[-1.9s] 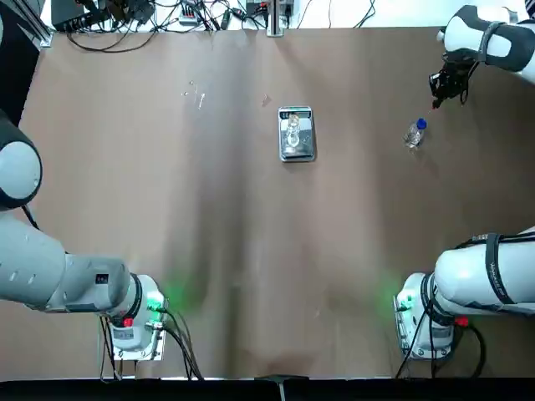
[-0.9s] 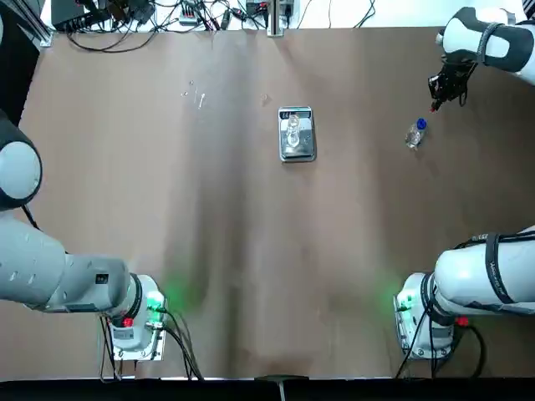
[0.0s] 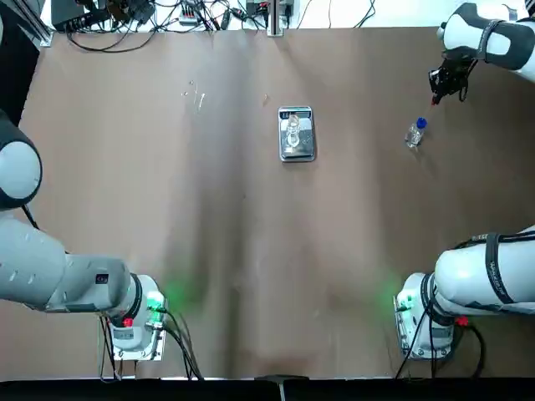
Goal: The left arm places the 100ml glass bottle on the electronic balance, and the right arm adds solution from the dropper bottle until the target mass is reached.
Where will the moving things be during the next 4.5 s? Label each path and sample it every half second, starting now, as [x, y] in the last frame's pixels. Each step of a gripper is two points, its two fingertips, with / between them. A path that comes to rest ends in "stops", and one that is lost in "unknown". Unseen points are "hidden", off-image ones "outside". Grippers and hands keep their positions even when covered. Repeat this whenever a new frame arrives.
dropper with red bulb: [429, 110] [429, 112] [429, 113] [429, 115] [427, 115] [426, 115] [425, 119] [424, 120] [422, 124] [421, 126]
right gripper: [432, 103]/[436, 104] [432, 104]/[437, 106] [433, 106]/[437, 107] [433, 107]/[437, 109] [431, 108]/[435, 110] [430, 109]/[434, 110] [429, 113]/[433, 114] [427, 113]/[432, 114] [425, 102]/[441, 104] [424, 94]/[447, 96]

